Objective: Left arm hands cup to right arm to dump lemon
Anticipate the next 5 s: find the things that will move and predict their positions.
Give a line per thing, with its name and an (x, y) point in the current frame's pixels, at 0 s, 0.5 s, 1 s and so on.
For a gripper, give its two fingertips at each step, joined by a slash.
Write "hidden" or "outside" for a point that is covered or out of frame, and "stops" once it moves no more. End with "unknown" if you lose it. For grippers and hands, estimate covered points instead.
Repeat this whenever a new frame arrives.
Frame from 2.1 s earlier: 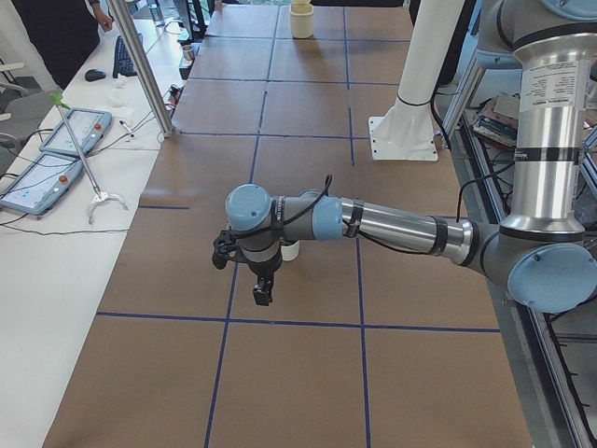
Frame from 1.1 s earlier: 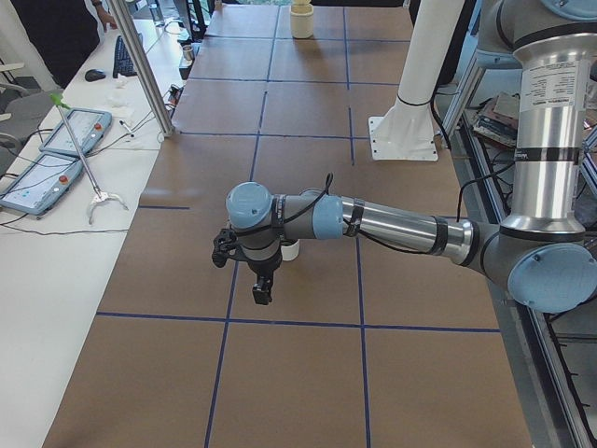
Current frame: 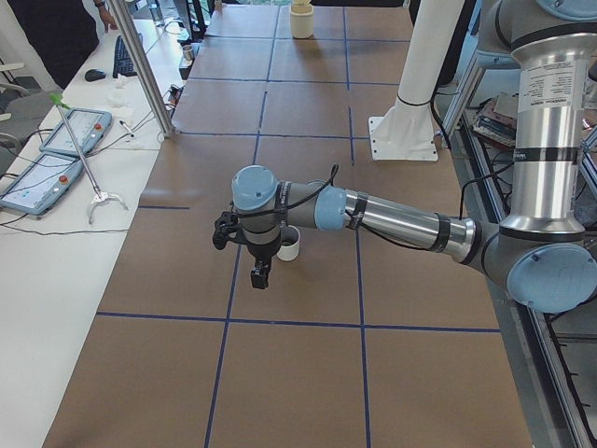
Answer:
white mug: (286, 244) (286, 244) (286, 244) (286, 243) (284, 238) (283, 233) (281, 206) (279, 161) (278, 117) (271, 102) (269, 91)
robot's left gripper: (264, 287)/(273, 256) (278, 264)/(282, 236) (288, 261)/(291, 236) (290, 263)/(292, 239) (282, 260)/(284, 239) (282, 246)/(282, 244) (271, 205)/(272, 204) (276, 153)/(276, 152) (277, 125)/(277, 124) (270, 104)/(270, 103) (270, 91)/(270, 90)
robot's right gripper: (315, 3)/outside (315, 4)/outside (315, 4)/outside (315, 5)/outside (315, 5)/outside (315, 5)/outside (311, 7)/(308, 2) (301, 13)/(297, 8) (293, 23)/(288, 16) (291, 46)/(286, 38) (299, 64)/(292, 55)

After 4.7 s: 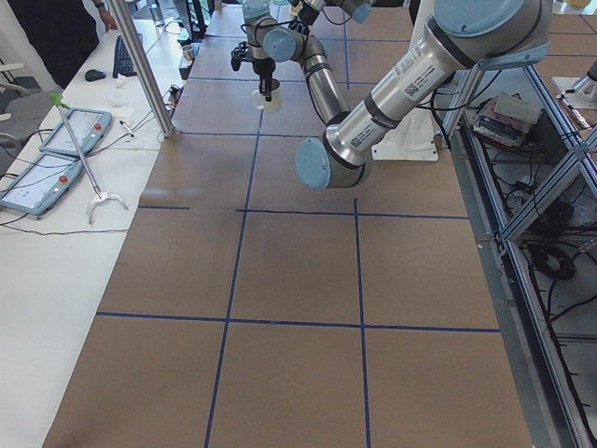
white mug: (269, 96) (270, 88) (273, 82) (280, 80) (288, 78) (296, 80) (303, 83) (304, 83) (306, 81) stops
robot's left gripper: (268, 97)/(269, 97) (272, 88)/(272, 87) (281, 82)/(281, 81) (286, 81)/(285, 80) (289, 81)/(289, 80) (295, 81)/(295, 81) (304, 87)/(304, 86) (309, 86)/(309, 85) (313, 84)/(313, 83) stops
robot's right gripper: (293, 54)/(287, 46) (303, 72)/(296, 62) (302, 81)/(297, 68) (302, 81)/(297, 67) (310, 85)/(302, 70) stops

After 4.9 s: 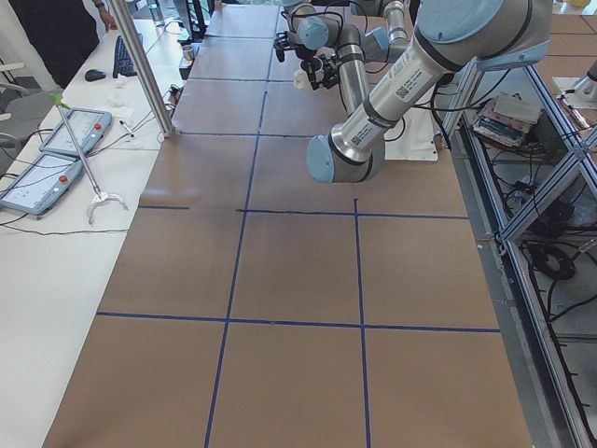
white mug: (308, 77) (306, 76) (304, 74) (303, 70) (299, 52) (296, 34) (294, 19) (296, 15) (298, 10) (300, 7) (300, 5)
robot's left gripper: (314, 86)/(313, 79) (316, 84)/(313, 68) (307, 78)/(304, 59) (298, 91)/(294, 71) (289, 108)/(285, 89) (278, 124)/(277, 105) (268, 136)/(270, 116) stops
robot's right gripper: (312, 86)/(304, 73) (312, 87)/(304, 74) (307, 85)/(301, 72) (301, 75)/(297, 65) (298, 54)/(297, 47) (295, 39)/(296, 35) (293, 29)/(294, 27) (295, 18)/(296, 21) (297, 8)/(300, 14) outside/(302, 10) outside/(301, 8)

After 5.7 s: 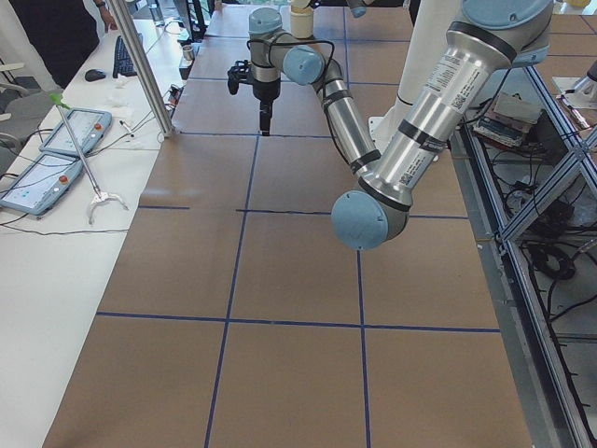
robot's right gripper: outside/(304, 7) outside/(302, 5) outside/(300, 1) outside outside outside outside outside outside/(290, 3) (279, 1)/(285, 14) (274, 26)/(277, 29)

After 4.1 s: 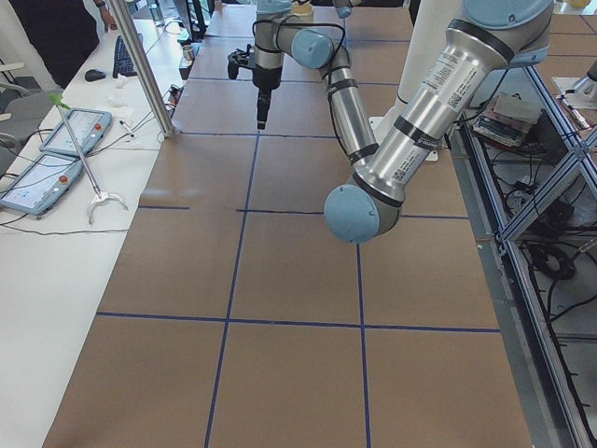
white mug: (300, 3) hidden hidden hidden (286, 72) (292, 86) (295, 96) stops
robot's left gripper: (261, 129)/(264, 112) (262, 129)/(264, 112) (264, 127)/(267, 109) (268, 117)/(269, 99) (267, 101)/(267, 84) (277, 91)/(275, 76) (289, 92)/(286, 78) (293, 96)/(291, 84) (296, 99)/(293, 88) (295, 99)/(294, 93) (294, 97)/(294, 96)
robot's right gripper: outside/(289, 7) (278, 7)/(283, 17) (273, 33)/(276, 35) (273, 58)/(274, 54) (289, 88)/(290, 80) (296, 105)/(296, 94) (295, 109)/(295, 98) (294, 108)/(294, 98) stops

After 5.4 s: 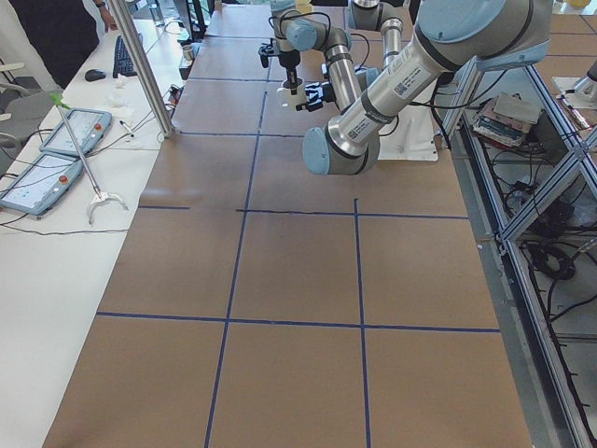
white mug: (292, 94) (290, 90) (283, 111) (274, 137) (273, 162) (277, 186) (281, 211) (281, 224) stops
robot's left gripper: (294, 95)/(294, 95) (294, 92)/(294, 92) (283, 92)/(283, 91) (272, 132)/(272, 132) (265, 191)/(265, 191) (272, 223)/(272, 222) (277, 223)/(278, 222) (273, 228)/(273, 226) (270, 225)/(277, 205) (263, 207)/(273, 184) (238, 252)/(253, 225)
robot's right gripper: (295, 106)/(295, 95) (299, 110)/(299, 98) (304, 113)/(303, 101) (300, 98)/(299, 86) (291, 81)/(289, 68) (288, 64)/(284, 51) (297, 41)/(292, 30) (302, 26)/(297, 18) (304, 22)/(299, 14) (305, 10)/(301, 3) outside

